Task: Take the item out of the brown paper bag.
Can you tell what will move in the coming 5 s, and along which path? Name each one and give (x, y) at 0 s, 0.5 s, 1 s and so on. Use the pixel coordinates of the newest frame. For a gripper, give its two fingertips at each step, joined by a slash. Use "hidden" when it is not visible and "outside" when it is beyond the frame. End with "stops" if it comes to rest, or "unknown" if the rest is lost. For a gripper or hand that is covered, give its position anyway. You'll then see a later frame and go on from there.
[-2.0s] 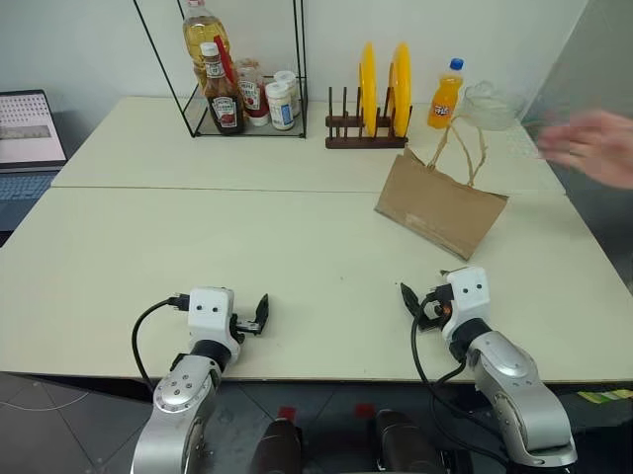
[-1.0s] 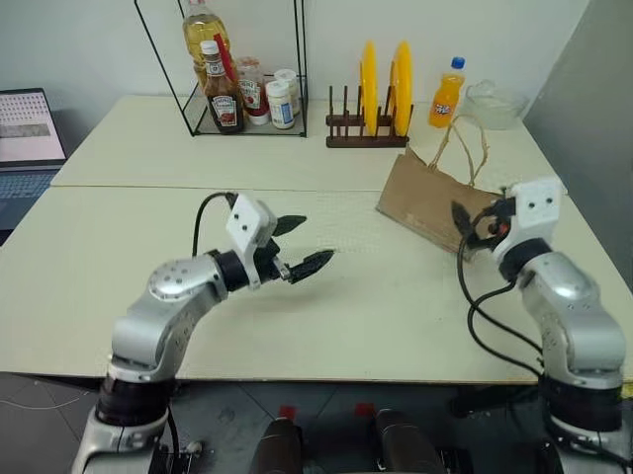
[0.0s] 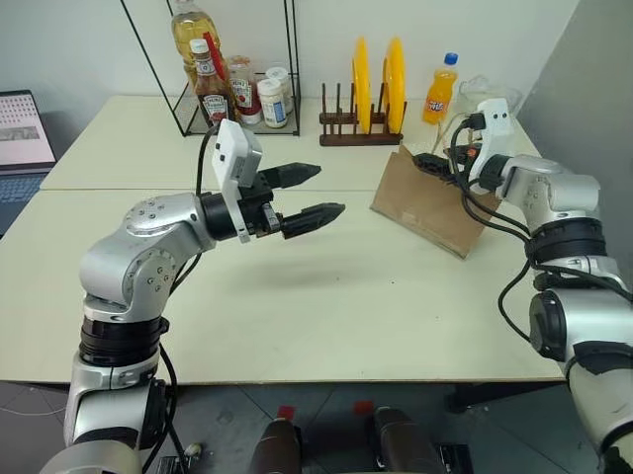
brown paper bag: (435, 199) (435, 195) (424, 187) (354, 185) (286, 201) (271, 215) (268, 221) (269, 221) (270, 221) (266, 235) (266, 280)
left gripper: (345, 206)/(321, 169) (340, 210)/(315, 174) (338, 210)/(312, 174) (296, 217)/(262, 190) (260, 237)/(218, 214) (225, 239)/(178, 222) (228, 230)/(183, 212) (202, 198)/(162, 169) (218, 157)/(178, 123) (253, 217)/(237, 183) (254, 305)/(260, 258)
right gripper: (412, 158)/(444, 150) (421, 150)/(426, 147) (411, 139)/(416, 136) (344, 137)/(348, 133) (274, 155)/(278, 151) (246, 174)/(250, 170) (244, 186)/(265, 161) (324, 218)/(340, 181) (355, 245)/(388, 213) (365, 256)/(398, 219) (366, 294)/(387, 248)

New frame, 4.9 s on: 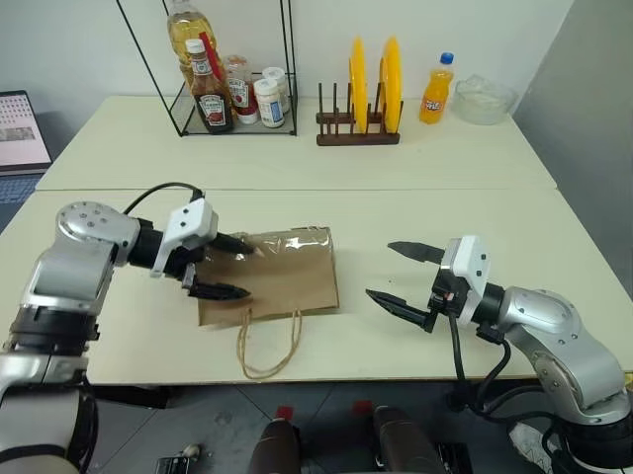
brown paper bag: (266, 278) (268, 288) (269, 288) (268, 288) (267, 283) (264, 275) (257, 272) (258, 266) (268, 254) (284, 236) (282, 242)
left gripper: (250, 293)/(254, 250) (267, 351)/(281, 291) (242, 393)/(266, 334) (289, 345)/(293, 313) (286, 290)/(290, 285) (279, 266)/(283, 260) (281, 265)/(285, 259) (280, 250)/(284, 244) (277, 216)/(280, 210) (279, 176)/(282, 170) (277, 157)/(278, 151)
right gripper: (365, 290)/(387, 245) (369, 308)/(386, 263) (373, 319)/(386, 272) (367, 327)/(377, 277) (364, 336)/(364, 286) (347, 342)/(338, 308) (308, 336)/(294, 314) (290, 331)/(277, 317) (290, 327)/(283, 319) (289, 324)/(289, 320) (303, 322)/(303, 318)

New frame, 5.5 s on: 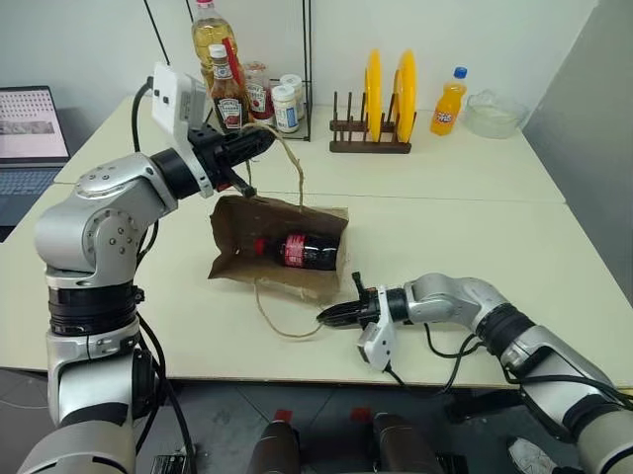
brown paper bag: (280, 248) (278, 249) (274, 248) (274, 248) (279, 249) (285, 254) (288, 259) (287, 257) (280, 242) (279, 239) (277, 237)
cola bottle with red cap: (299, 251) (298, 251) (293, 252) (293, 251) (292, 252) (297, 257) (297, 261) (296, 259) (296, 243) (379, 217) (443, 224)
left gripper: (275, 137)/(274, 131) (278, 147)/(280, 139) (277, 150)/(281, 142) (276, 149)/(279, 141) (278, 147)/(280, 139) (280, 146)/(282, 139) (280, 146)/(283, 139) (280, 146)/(282, 139) (273, 143)/(272, 137) (274, 144)/(272, 138) (279, 148)/(278, 141)
right gripper: (318, 320)/(316, 316) (341, 349)/(332, 324) (327, 304)/(329, 271) (246, 266)/(247, 256) (261, 260)/(263, 251) (298, 268)/(302, 244) (306, 275)/(308, 246) (305, 275)/(306, 244) (303, 266)/(305, 228) (377, 238)/(390, 205) (433, 243)/(454, 214)

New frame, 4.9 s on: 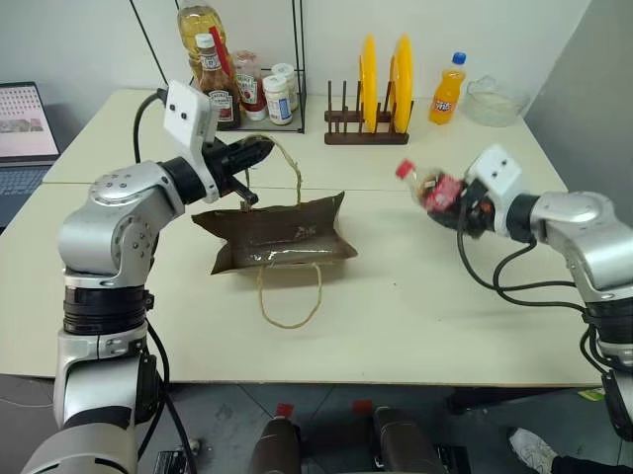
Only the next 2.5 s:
brown paper bag: (278, 237) (276, 238) (278, 238) (277, 221) (278, 210) (281, 212)
cola bottle with red cap: (446, 197) (437, 235) stops
left gripper: (274, 145)/(272, 139) (278, 150)/(276, 144) (268, 154)/(251, 143) (233, 158)/(199, 146) (199, 196)/(152, 186) (192, 266)/(141, 263)
right gripper: (436, 216)/(458, 187) (428, 256)/(448, 224) (406, 242)/(429, 209) (390, 243)/(425, 215) (384, 252)/(428, 232) (391, 266)/(434, 253)

